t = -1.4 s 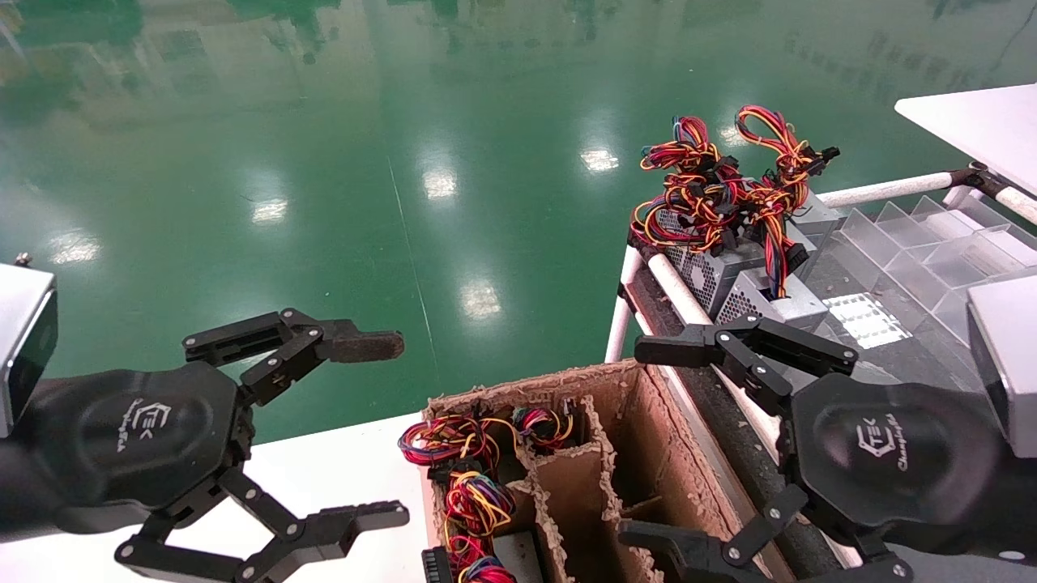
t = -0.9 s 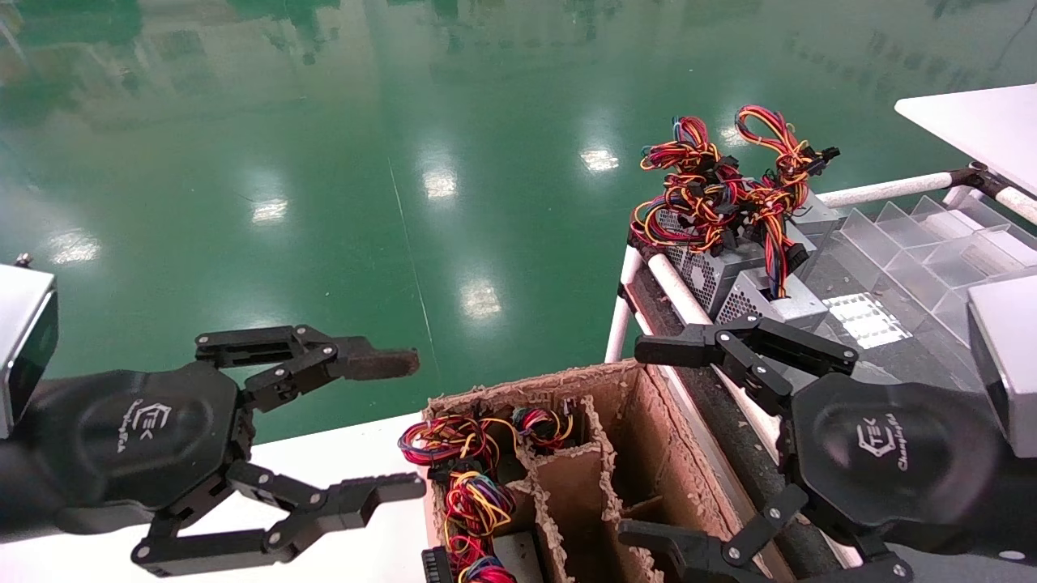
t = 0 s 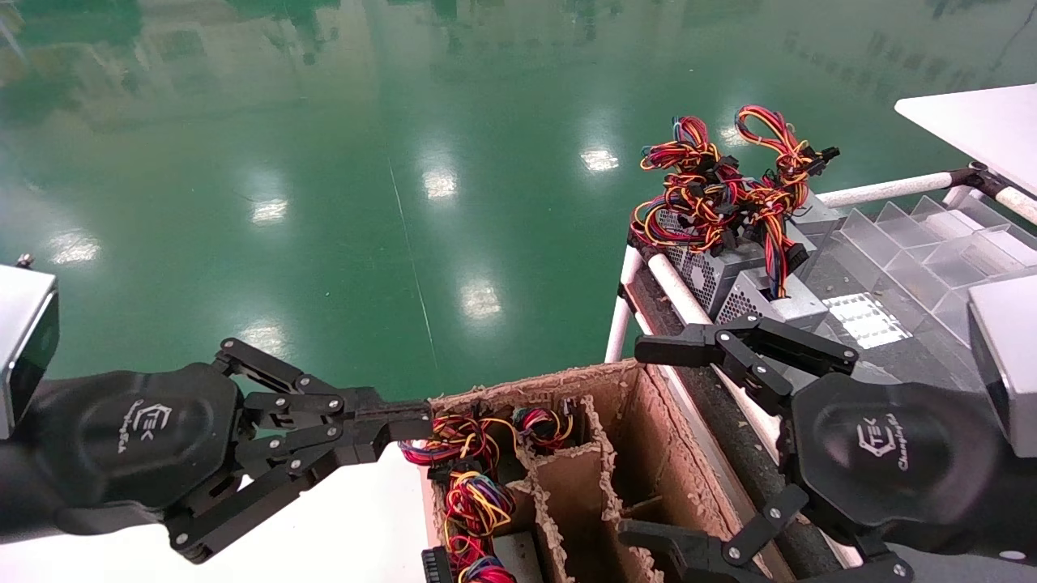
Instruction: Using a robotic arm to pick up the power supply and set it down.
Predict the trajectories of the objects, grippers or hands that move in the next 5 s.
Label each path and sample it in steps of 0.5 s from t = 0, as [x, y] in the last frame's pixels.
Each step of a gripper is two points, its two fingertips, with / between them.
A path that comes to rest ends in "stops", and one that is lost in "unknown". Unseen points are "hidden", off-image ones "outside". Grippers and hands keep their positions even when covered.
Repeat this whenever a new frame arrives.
grey power supply with coloured cables: [486, 575] [486, 575] [486, 575] [486, 575] [486, 575] [488, 573] [498, 566] [508, 558] [541, 528] [631, 430] [830, 336]
robot's left gripper: [433, 432]/[432, 411] [433, 435]/[432, 410] [429, 467]/[424, 382] [413, 507]/[407, 354] [403, 525]/[398, 344] stops
robot's right gripper: [656, 536]/[659, 393] [656, 536]/[659, 393] [633, 534]/[641, 410] outside/[562, 495] outside/[522, 562] outside outside outside/[515, 573] [563, 481]/[565, 469] [693, 322]/[696, 310] [918, 213]/[923, 203]

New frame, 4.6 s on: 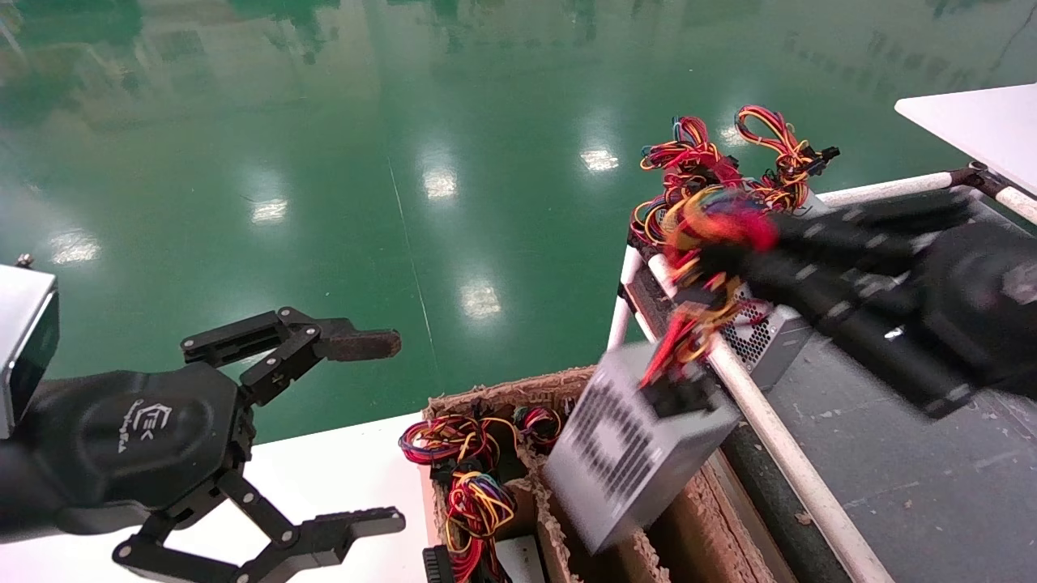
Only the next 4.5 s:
grey power supply with coloured cables: [651, 408] [875, 317] [912, 319] [909, 307] [881, 287] [852, 266] [835, 248] [826, 247] stops
robot's right gripper: [734, 291]/[737, 279] [957, 211]/[963, 201] [1030, 215]/outside [1001, 142]/[1009, 136] [958, 145]/[965, 140] [895, 161]/[900, 156] [845, 140]/[850, 135] [826, 149]/[831, 144] [825, 149]/[835, 139] [833, 76]/[865, 50]

